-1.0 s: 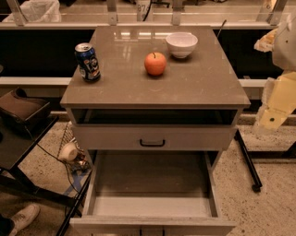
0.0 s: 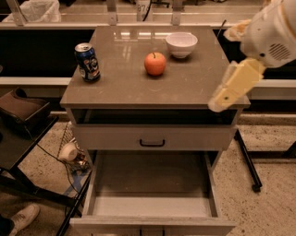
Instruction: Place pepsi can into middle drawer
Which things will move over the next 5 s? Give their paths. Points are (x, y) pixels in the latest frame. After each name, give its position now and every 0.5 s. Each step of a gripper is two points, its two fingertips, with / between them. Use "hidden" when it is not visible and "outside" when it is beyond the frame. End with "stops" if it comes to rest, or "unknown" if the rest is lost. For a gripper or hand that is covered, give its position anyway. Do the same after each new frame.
blue pepsi can: (88, 63) (88, 63) (88, 63) (88, 63) (88, 63) (88, 63) (88, 63) (87, 63) (83, 65) (82, 64) (81, 58)
robot gripper with yellow fingers: (212, 107)/(225, 35) (171, 92)/(197, 28) (147, 72)/(185, 11) (134, 66)/(174, 9) (111, 55)/(150, 8) (87, 62)/(125, 26) (70, 71)/(105, 41) (67, 68)/(93, 49) (70, 64)/(86, 52) (68, 62)/(86, 49) (64, 57)/(85, 41)

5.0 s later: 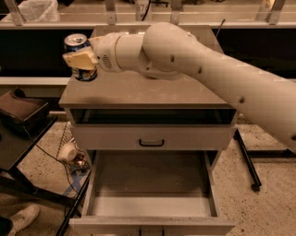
blue pepsi can: (81, 58) (84, 96) (125, 142) (158, 150) (157, 156) (149, 168) (137, 184) (129, 188) (121, 189) (119, 191) (119, 191)
robot gripper with yellow fingers: (64, 57)/(85, 41) (68, 99)/(90, 78) (109, 146)/(128, 124) (147, 152)/(162, 135) (147, 158)/(161, 142) (139, 171)/(152, 154) (127, 189)/(137, 171) (120, 193)/(129, 175) (113, 195)/(122, 176) (111, 196)/(120, 177) (111, 196)/(120, 177)

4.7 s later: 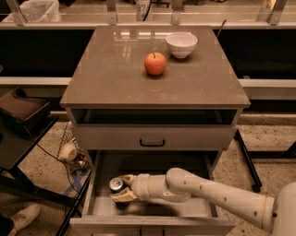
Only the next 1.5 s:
robot gripper with yellow fingers: (111, 196)/(120, 177) (110, 196)/(120, 177) (111, 204)/(121, 172) (113, 212)/(123, 168)

